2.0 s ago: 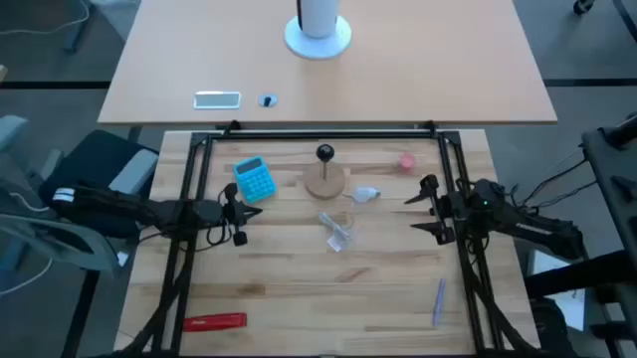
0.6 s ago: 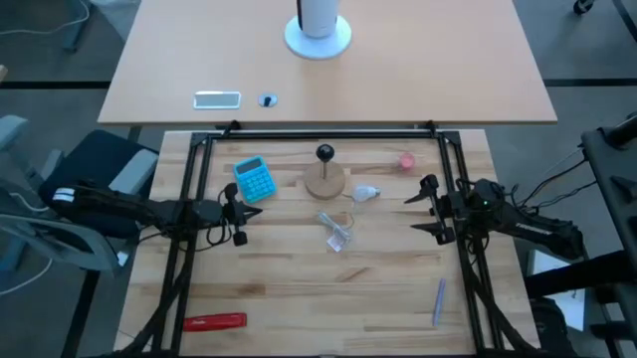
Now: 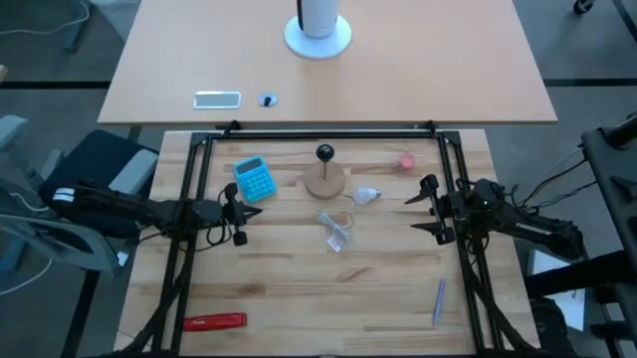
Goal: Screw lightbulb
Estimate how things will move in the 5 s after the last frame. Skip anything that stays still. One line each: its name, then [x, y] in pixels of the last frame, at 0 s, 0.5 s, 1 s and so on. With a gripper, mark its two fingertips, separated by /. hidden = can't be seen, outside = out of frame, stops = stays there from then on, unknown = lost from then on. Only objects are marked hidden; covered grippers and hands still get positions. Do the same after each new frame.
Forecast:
robot's left gripper: [262, 211]/[262, 211] [265, 209]/[265, 209] [264, 195]/[264, 195] [262, 191]/[262, 191] [264, 190]/[264, 190] [266, 190]/[266, 190] [270, 193]/[270, 193] [271, 194]/[271, 194] [269, 188]/[269, 188] stops
robot's right gripper: [411, 225]/[404, 204] [407, 206]/[404, 187] [400, 182]/[404, 163] [378, 175]/[383, 155] [364, 177]/[368, 157] [356, 187]/[359, 168] [362, 197]/[362, 178] [367, 192]/[367, 175] [370, 198]/[369, 184] [367, 203]/[366, 190] [367, 199]/[367, 193]

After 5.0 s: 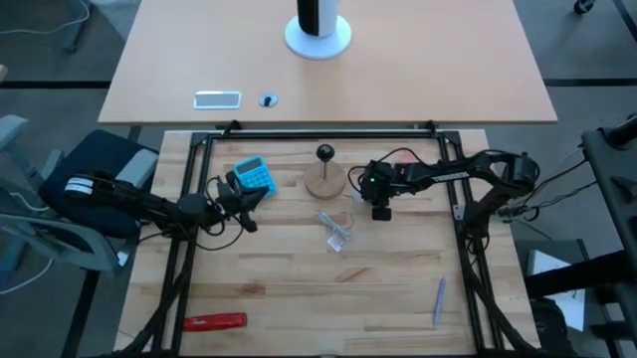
white light bulb: [363, 194] [355, 173] [352, 147] [335, 136] [331, 134] [330, 134] [329, 134] [324, 136] stops
robot's left gripper: [270, 189]/[270, 189] [273, 179]/[273, 179] [289, 168]/[289, 168] [292, 151]/[292, 151] [307, 145]/[307, 145] [316, 131]/[316, 131] [324, 133]/[324, 133] [327, 130]/[327, 130] [327, 134]/[327, 134] [326, 135]/[326, 135] [328, 139]/[328, 139]
robot's right gripper: [367, 199]/[366, 193] [351, 181]/[352, 173] [343, 153]/[345, 145] [325, 143]/[327, 136] [324, 141]/[326, 135] [323, 143]/[325, 137] [323, 144]/[325, 137] [319, 146]/[321, 140] [315, 149]/[317, 142] [314, 151]/[317, 143] [317, 154]/[320, 143]

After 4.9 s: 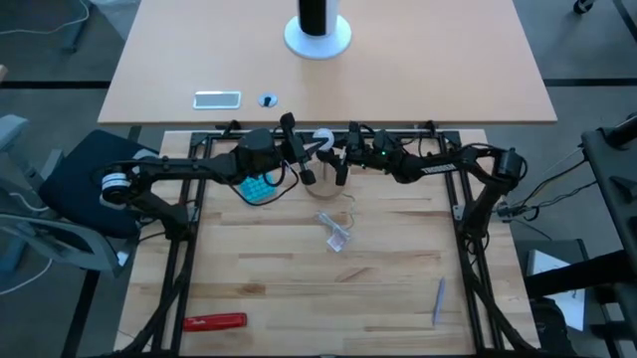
robot's right gripper: [316, 153]/[319, 143] [319, 155]/[323, 141] [320, 157]/[324, 140] [326, 155]/[331, 137] [343, 144]/[350, 128] [332, 136]/[336, 129] [331, 142]/[332, 139] [331, 141]/[332, 139] [330, 143]/[331, 142] [334, 145]/[334, 144] [333, 139]/[333, 139]

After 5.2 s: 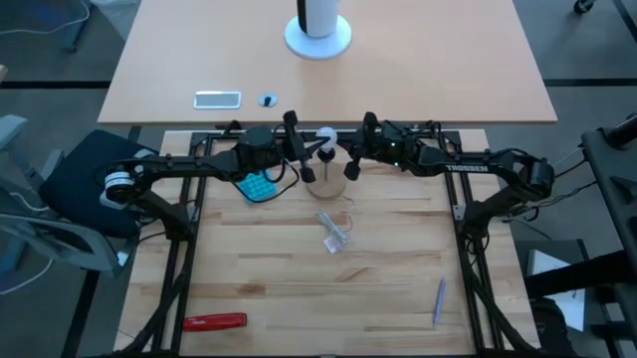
robot's right gripper: [332, 140]/[332, 140] [331, 143]/[331, 143] [334, 142]/[334, 142] [336, 138]/[336, 138] [344, 129]/[344, 129] [332, 128]/[332, 128] [332, 128]/[332, 128] [330, 131]/[330, 131] [331, 134]/[331, 134] [331, 142]/[331, 142] [339, 127]/[339, 127]

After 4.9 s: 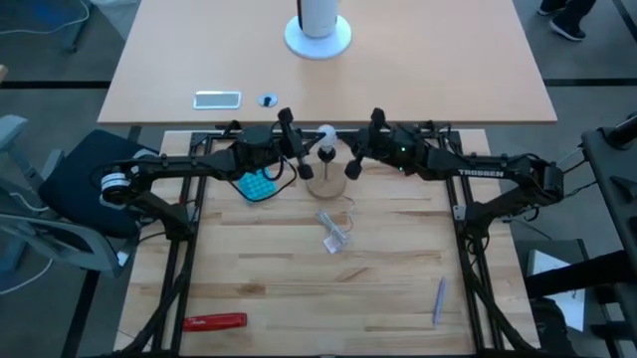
robot's right gripper: [336, 131]/[336, 131] [337, 129]/[337, 129] [337, 132]/[337, 132] [334, 135]/[334, 135] [334, 138]/[334, 138] [333, 141]/[333, 141] [331, 148]/[331, 148] [346, 130]/[346, 130] [337, 130]/[337, 130] [337, 133]/[337, 133] [336, 135]/[336, 135]

